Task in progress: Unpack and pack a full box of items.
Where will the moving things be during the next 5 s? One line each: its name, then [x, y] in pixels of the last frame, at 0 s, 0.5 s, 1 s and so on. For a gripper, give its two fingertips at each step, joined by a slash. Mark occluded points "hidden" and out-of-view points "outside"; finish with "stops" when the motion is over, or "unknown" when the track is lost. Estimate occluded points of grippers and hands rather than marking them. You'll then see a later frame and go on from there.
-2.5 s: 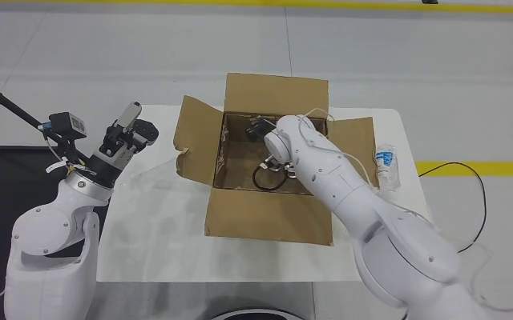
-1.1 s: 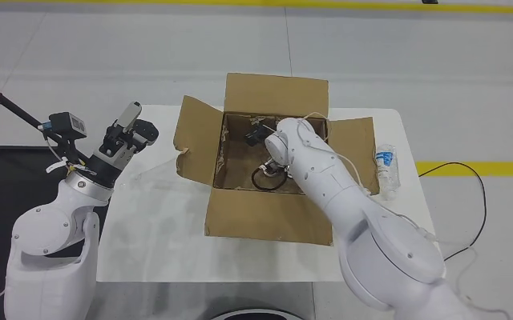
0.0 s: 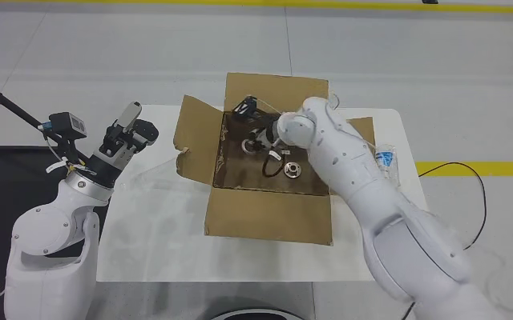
silver metal ring: [250, 146] [253, 147] [257, 144] [262, 130] [295, 121] [329, 109] [381, 122] [402, 128] [410, 128] [426, 157] [420, 183]
robot's right gripper: [249, 143]/[249, 142] [249, 141]/[249, 140] [258, 137]/[259, 136] [258, 124]/[259, 123] [294, 111]/[295, 110] [320, 101]/[320, 100] [386, 116]/[387, 115] [404, 122]/[405, 122] [413, 123]/[414, 123] [433, 154]/[434, 154] [426, 181]/[427, 181]

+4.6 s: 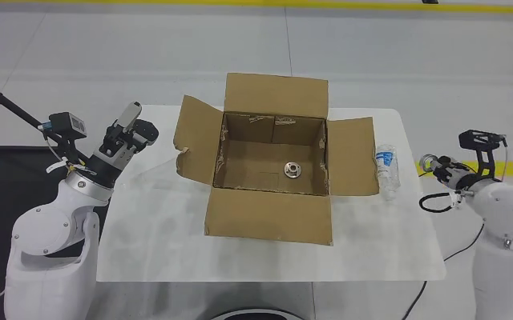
silver metal ring: [429, 163] [418, 188] [406, 202] [405, 204] [405, 207] [398, 209] hidden hidden hidden hidden hidden
robot's right gripper: [433, 161]/[434, 161] [423, 186]/[425, 186] [412, 200]/[413, 200] [404, 202]/[416, 200] [406, 189]/[429, 185] [373, 146]/[405, 135] [297, 152]/[335, 124] [275, 159]/[313, 128] [269, 165]/[302, 132] [277, 176]/[300, 146] [285, 175]/[299, 159]

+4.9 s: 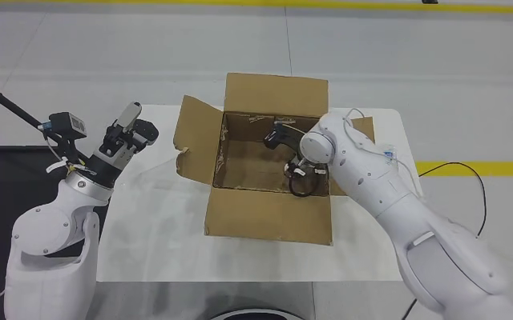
metal flange with holes: [293, 170] [293, 170] [291, 170] [281, 158] [278, 151] [291, 156] [309, 143] [342, 127] [373, 129] [400, 147] [399, 182]
robot's right gripper: [283, 176]/[300, 157] [286, 175]/[297, 163] [288, 174]/[293, 168] [280, 162]/[284, 156] [271, 154]/[275, 147] [290, 160]/[294, 152] [297, 148]/[301, 139] [357, 131]/[359, 120] [366, 126]/[371, 117] [401, 147]/[410, 144] [398, 182]/[406, 179]

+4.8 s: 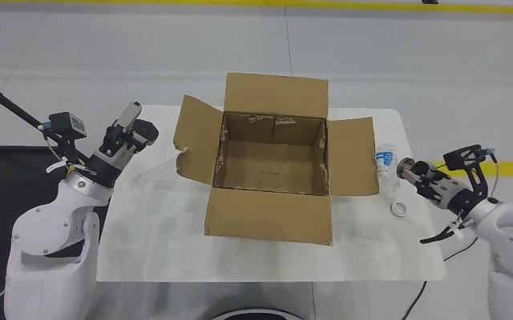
metal flange with holes: [406, 169] [388, 201] [375, 212] stops
robot's right gripper: [402, 169]/[410, 166] [385, 201]/[392, 198] [372, 213]/[379, 210] [369, 212]/[375, 210] [364, 213]/[381, 206] [388, 186]/[422, 178] [398, 180]/[425, 171] [382, 215]/[417, 187] [370, 218]/[391, 200] [365, 216]/[382, 202] [364, 215]/[377, 203]

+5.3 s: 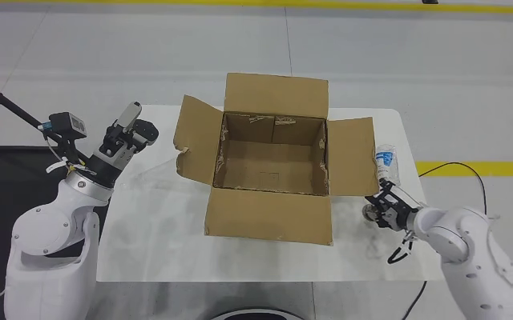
metal flange with holes: [371, 212] [388, 185] [399, 162] [329, 153] [279, 154] [263, 162] stops
robot's right gripper: [367, 213]/[375, 205] [383, 190]/[390, 185] [399, 162]/[405, 155] [326, 150]/[332, 143] [271, 154]/[276, 147] [256, 161]/[261, 155] [254, 166]/[262, 154] [247, 171]/[264, 145] [263, 174]/[282, 140] [378, 150]/[422, 128] [389, 168]/[433, 159]

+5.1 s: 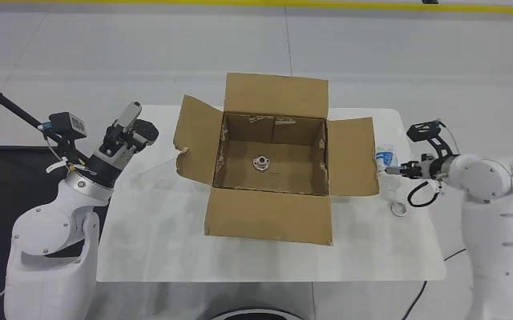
clear plastic bottle: [387, 171] [387, 173] [395, 155] [402, 138] [368, 115] [291, 134] [282, 153] [281, 158] [279, 160] stops
robot's right gripper: [385, 170]/[427, 161] [371, 176]/[408, 167] [374, 178]/[396, 173] [388, 150]/[410, 145] [357, 128]/[387, 111] [277, 152]/[298, 127] [277, 164]/[294, 144] [278, 168]/[293, 150] [274, 170]/[290, 150] [281, 178]/[311, 137] [368, 165]/[413, 136]

